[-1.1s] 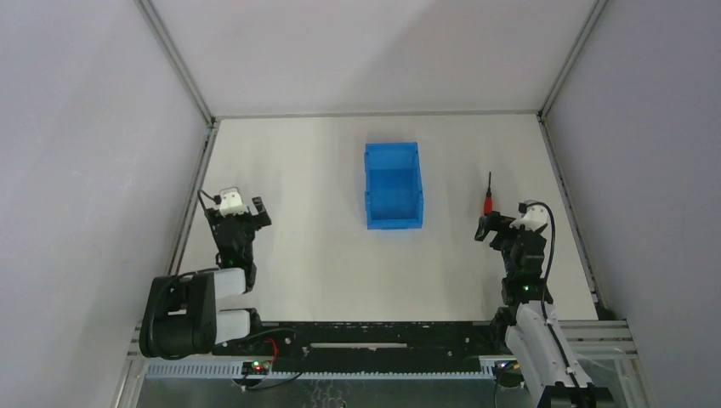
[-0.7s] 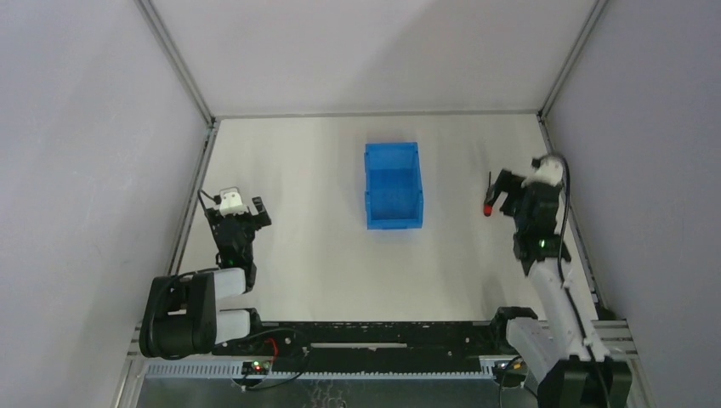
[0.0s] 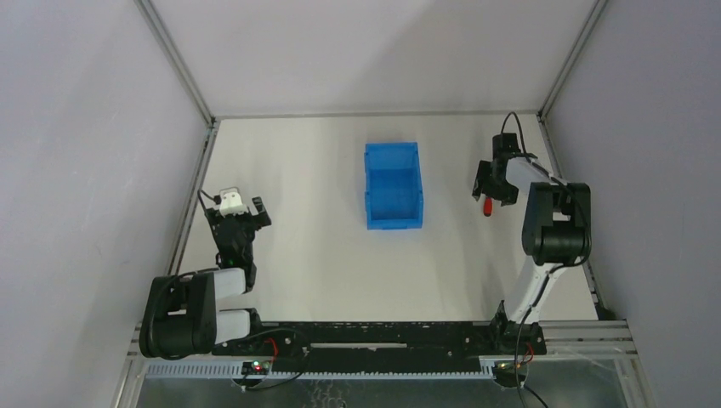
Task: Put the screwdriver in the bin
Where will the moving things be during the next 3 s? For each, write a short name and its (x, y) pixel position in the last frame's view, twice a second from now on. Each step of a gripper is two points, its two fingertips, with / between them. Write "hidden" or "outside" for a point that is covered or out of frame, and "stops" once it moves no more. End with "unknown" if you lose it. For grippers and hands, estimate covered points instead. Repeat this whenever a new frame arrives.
red-handled screwdriver: (489, 197) (492, 193) (472, 145) (406, 160) (392, 188) (396, 193) (398, 193)
right gripper: (474, 198)/(501, 204) (488, 193)/(496, 195) (468, 153)/(476, 154) (404, 165)/(411, 163) (389, 187)/(396, 185) (393, 178)/(413, 175) (453, 166)/(475, 167)

